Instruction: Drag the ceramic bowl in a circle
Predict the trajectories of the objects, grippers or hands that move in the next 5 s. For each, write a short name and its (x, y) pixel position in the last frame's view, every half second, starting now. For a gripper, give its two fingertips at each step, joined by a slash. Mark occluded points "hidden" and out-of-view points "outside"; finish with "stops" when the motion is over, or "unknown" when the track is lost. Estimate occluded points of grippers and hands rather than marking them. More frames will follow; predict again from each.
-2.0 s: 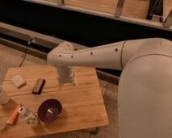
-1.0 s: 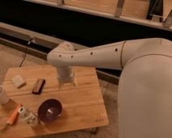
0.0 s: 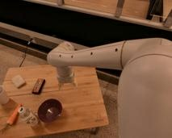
purple ceramic bowl: (50, 111) (50, 111) (50, 111) (50, 111) (50, 111) (50, 111) (50, 111) (49, 113) (55, 114) (64, 113) (64, 113)
robot's right gripper: (60, 90)/(77, 89) (57, 92)/(74, 90) (52, 103)/(69, 99) (50, 114)/(67, 108) (50, 117)/(66, 112) (52, 115)/(67, 110) (56, 113)/(62, 111) (59, 113)/(61, 113) (66, 112)/(67, 111) (73, 110)/(74, 109) (75, 112)/(76, 111)

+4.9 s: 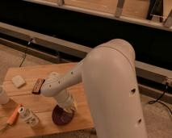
purple ceramic bowl: (63, 114) (67, 108) (71, 103) (74, 97) (69, 90) (64, 84) (54, 85) (45, 93) (47, 105) (55, 114) (66, 118)
robot's right gripper: (74, 112)/(75, 112) (83, 109)/(85, 109) (86, 105)/(87, 105) (84, 96)/(85, 96) (84, 90)/(85, 90) (76, 82)/(77, 82) (60, 82)/(61, 82) (54, 91)/(55, 90) (55, 100)/(56, 99) (60, 115)/(61, 114) (75, 118)/(76, 118)

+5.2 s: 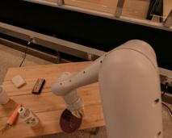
purple ceramic bowl: (71, 120) (82, 111) (86, 98) (80, 89) (72, 82) hidden (53, 88) (50, 98) (50, 112) (61, 117) (71, 122)
robot's right gripper: (82, 117)/(84, 116) (92, 110)/(93, 110) (93, 95)/(94, 95) (88, 86)/(89, 86) (79, 80)/(80, 80) (69, 79)/(70, 79) (60, 84)/(61, 84) (56, 93)/(57, 93) (57, 106)/(58, 105) (63, 114)/(64, 113) (78, 117)/(80, 117)

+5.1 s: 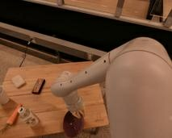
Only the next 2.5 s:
purple ceramic bowl: (74, 123) (83, 111) (88, 98) (86, 89) hidden hidden
robot's right gripper: (81, 117)/(83, 117) (93, 108)/(94, 108) (97, 94)/(98, 94) (91, 83)/(92, 83) (78, 77)/(79, 76) (62, 77)/(62, 76)

